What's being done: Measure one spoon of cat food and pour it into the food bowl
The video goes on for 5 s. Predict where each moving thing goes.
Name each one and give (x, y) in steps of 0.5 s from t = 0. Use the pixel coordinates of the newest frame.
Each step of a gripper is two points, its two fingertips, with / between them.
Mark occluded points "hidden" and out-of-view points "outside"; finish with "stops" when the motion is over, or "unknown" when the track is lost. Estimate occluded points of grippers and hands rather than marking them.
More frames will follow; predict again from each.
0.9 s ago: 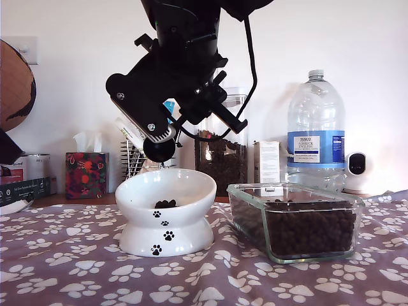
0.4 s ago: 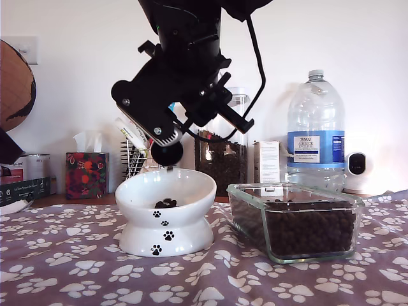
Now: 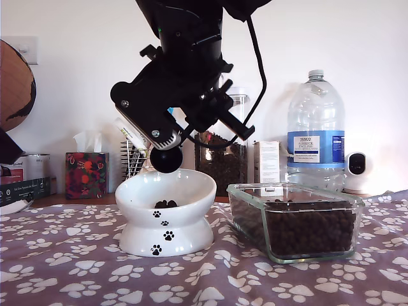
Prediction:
black measuring spoon: (173, 152) (190, 156) (263, 89) (304, 118) (301, 155) (291, 171) (307, 196) stops
right gripper: (175, 151)/(180, 147) (192, 159)/(198, 157) (264, 101)/(268, 102) (300, 129)/(308, 130) (296, 165)/(305, 166) (286, 180)/(295, 182) (300, 204)/(310, 205) (299, 204)/(314, 205) (296, 183)/(311, 185) (282, 143)/(293, 145) (264, 98)/(269, 100)
left gripper: (24, 152)/(13, 164) (24, 152)/(13, 164) (22, 154)/(11, 166) (24, 152)/(13, 164) (24, 152)/(13, 164) (23, 154)/(13, 165) (22, 154)/(11, 166) (22, 154)/(11, 166) (23, 153)/(12, 165) (27, 139)/(19, 149) (34, 116)/(29, 125)

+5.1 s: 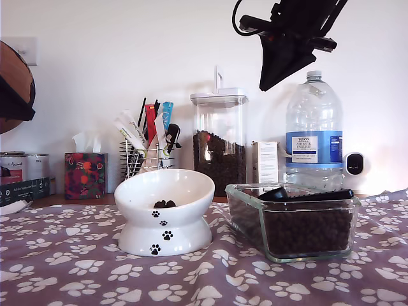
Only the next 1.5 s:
right gripper: (261, 89)/(265, 91) (312, 67)/(315, 71) (363, 45)/(366, 51) (404, 27)/(406, 34)
left gripper: (35, 112)/(31, 120) (26, 87)/(22, 96) (16, 63)/(13, 72) (9, 43)/(6, 53)

